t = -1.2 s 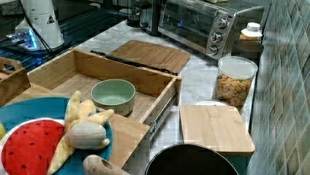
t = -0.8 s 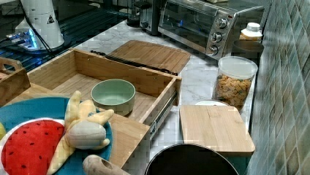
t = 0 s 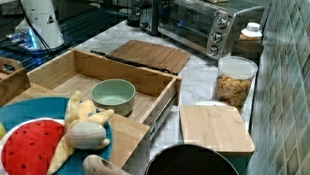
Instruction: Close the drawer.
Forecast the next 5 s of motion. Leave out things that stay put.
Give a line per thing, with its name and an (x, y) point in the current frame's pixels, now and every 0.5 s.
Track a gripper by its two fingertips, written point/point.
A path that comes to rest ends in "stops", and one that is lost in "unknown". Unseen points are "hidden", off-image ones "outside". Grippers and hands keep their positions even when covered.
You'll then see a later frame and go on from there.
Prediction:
wooden drawer with black handle: (106, 89) (106, 89) (106, 89) (106, 89) (106, 89) (104, 90) (101, 93) (98, 95) (84, 108) (70, 121) (64, 127)
green bowl: (113, 97) (113, 97) (113, 97) (113, 97) (113, 97) (111, 99) (108, 101) (105, 104) hidden hidden hidden
robot gripper: (164, 17)/(166, 17) (150, 34)/(153, 34) (145, 44)/(148, 45) (151, 47)/(155, 48) (150, 56)/(154, 57) (143, 61)/(147, 62) (134, 65)/(138, 66) (124, 68)/(128, 69) (114, 80)/(118, 81) (104, 93)/(108, 94) (98, 97)/(103, 99)

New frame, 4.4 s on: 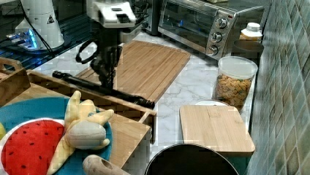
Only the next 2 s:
wooden drawer with black handle: (71, 120) (66, 126) (60, 131) (56, 135) (56, 135)
robot gripper: (105, 92)/(109, 93) (99, 97)/(104, 98) (94, 101)/(99, 103) (90, 105)/(95, 106) (91, 105)/(96, 106)

